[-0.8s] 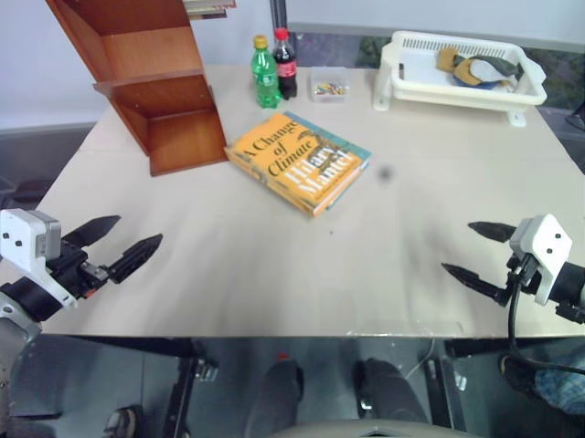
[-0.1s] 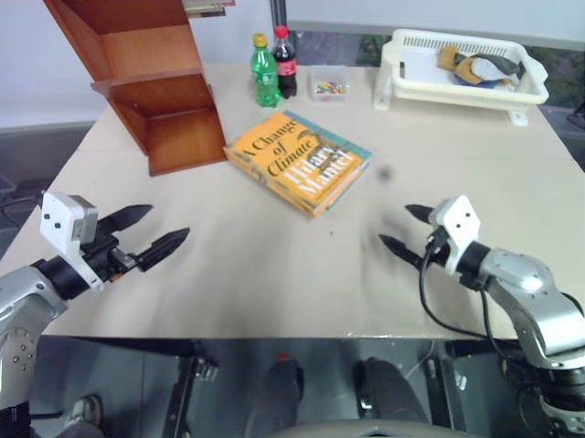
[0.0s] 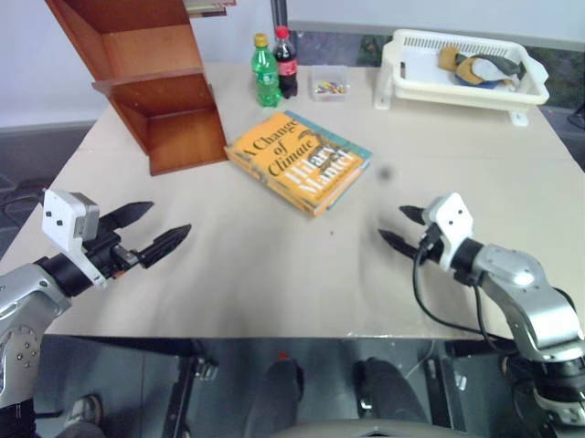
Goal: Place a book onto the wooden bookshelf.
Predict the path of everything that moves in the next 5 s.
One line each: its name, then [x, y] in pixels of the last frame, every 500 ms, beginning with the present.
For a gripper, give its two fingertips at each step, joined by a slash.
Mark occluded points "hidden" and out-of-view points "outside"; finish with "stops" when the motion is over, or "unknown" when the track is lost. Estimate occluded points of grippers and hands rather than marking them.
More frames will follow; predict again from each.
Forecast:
orange hardcover book: [294, 161] [281, 160] [264, 160] [265, 160] [265, 161] [269, 161] [271, 161] [269, 161] [269, 158] [269, 156] [271, 161]
teal hardcover book: [303, 157] [290, 155] [274, 154] [280, 156] [287, 158] [292, 159] stops
left gripper: [154, 203]/[192, 224] [161, 207]/[201, 228] [165, 210]/[207, 230] [190, 207]/[212, 223] [215, 204]/[217, 217] [246, 179]/[242, 198] [262, 171]/[256, 195] [258, 172]/[255, 197] [251, 180]/[252, 195] [250, 183]/[251, 194] [267, 174]/[261, 198]
right gripper: [399, 208]/[378, 229] [349, 192]/[334, 206] [301, 181]/[290, 189] [323, 197]/[308, 218] [345, 213]/[325, 246] [367, 197]/[345, 240] [378, 196]/[356, 243] [385, 197]/[364, 245] [384, 192]/[361, 239] stops

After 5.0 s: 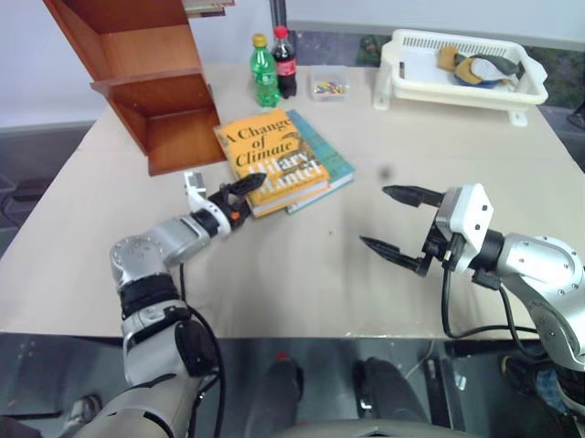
orange hardcover book: [271, 161] [271, 160] [281, 150] [271, 106] [220, 56] [192, 51] [163, 46] [142, 53] [131, 62] [134, 65] [150, 62]
teal hardcover book: [293, 159] [293, 159] [293, 159] [293, 159] [293, 159] [290, 158] [287, 156] [280, 157] [276, 158] [278, 157] [284, 157]
left gripper: [267, 174]/[261, 198] [261, 177]/[258, 196] [265, 177]/[262, 192] [241, 137]/[242, 150] [174, 66]/[182, 82] [154, 55]/[160, 71] [133, 43]/[139, 61] [114, 47]/[122, 69] [91, 55]/[108, 88] [68, 62]/[99, 104] [91, 100]/[130, 134]
right gripper: [382, 189]/[359, 236] [382, 189]/[359, 236] [380, 189]/[358, 236] [377, 169]/[353, 216] [369, 135]/[342, 183] [366, 131]/[338, 178] [362, 127]/[333, 174] [362, 118]/[332, 166] [367, 102]/[335, 152] [367, 98]/[335, 148] [361, 114]/[333, 164]

